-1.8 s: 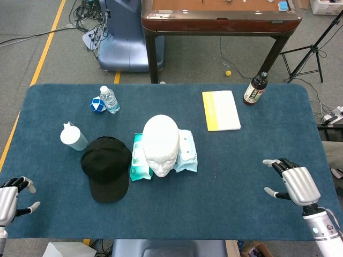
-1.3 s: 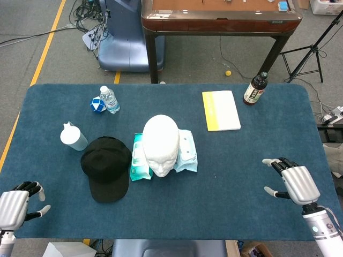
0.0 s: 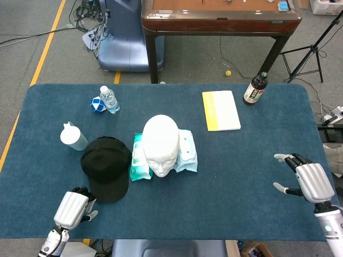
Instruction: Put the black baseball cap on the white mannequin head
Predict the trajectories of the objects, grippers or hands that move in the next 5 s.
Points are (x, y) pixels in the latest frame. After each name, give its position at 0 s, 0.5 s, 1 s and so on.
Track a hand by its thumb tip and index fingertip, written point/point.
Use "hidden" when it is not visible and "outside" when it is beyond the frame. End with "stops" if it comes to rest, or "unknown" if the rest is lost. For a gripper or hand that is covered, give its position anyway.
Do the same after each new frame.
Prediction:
black baseball cap: (106, 169) (106, 169) (106, 169) (106, 169) (106, 169) (106, 169) (106, 168) (106, 165) (107, 160) (107, 156) (106, 153)
left robot hand: (97, 211)/(88, 211) (99, 211)/(92, 211) (100, 209)/(93, 208) (100, 208)/(94, 207) (102, 207)/(96, 205) (104, 206)/(98, 204) (105, 204)/(99, 202) (105, 199)/(100, 195) (106, 193)/(102, 186) (107, 188)/(104, 178) (103, 183)/(103, 176)

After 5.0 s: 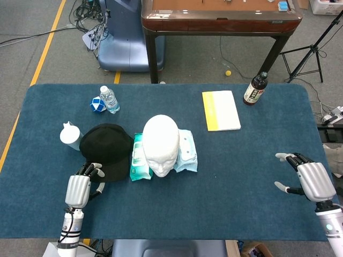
black baseball cap: (106, 153) (105, 150) (100, 145) (96, 140) (96, 132) (101, 115) (118, 103) (142, 100) (153, 107) (155, 122) (157, 137)
left robot hand: (103, 183)/(103, 176) (98, 178)/(98, 173) (86, 169)/(87, 164) (77, 156)/(79, 152) (73, 142)/(75, 137) (78, 126)/(80, 122) (98, 111)/(99, 107) (123, 108)/(125, 103) (135, 121)/(136, 116) (138, 143)/(140, 138) (141, 164)/(143, 158)

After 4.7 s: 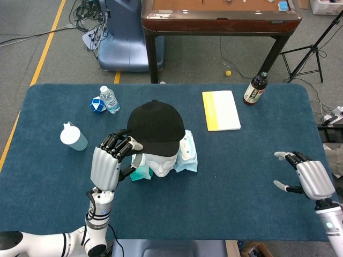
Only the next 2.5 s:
black baseball cap: (156, 128) (158, 143) (159, 149) stops
left robot hand: (140, 153)/(142, 148) (141, 171)/(144, 165) (141, 178)/(145, 169) (140, 181)/(141, 155) (115, 182)/(117, 154) (70, 179)/(68, 165)

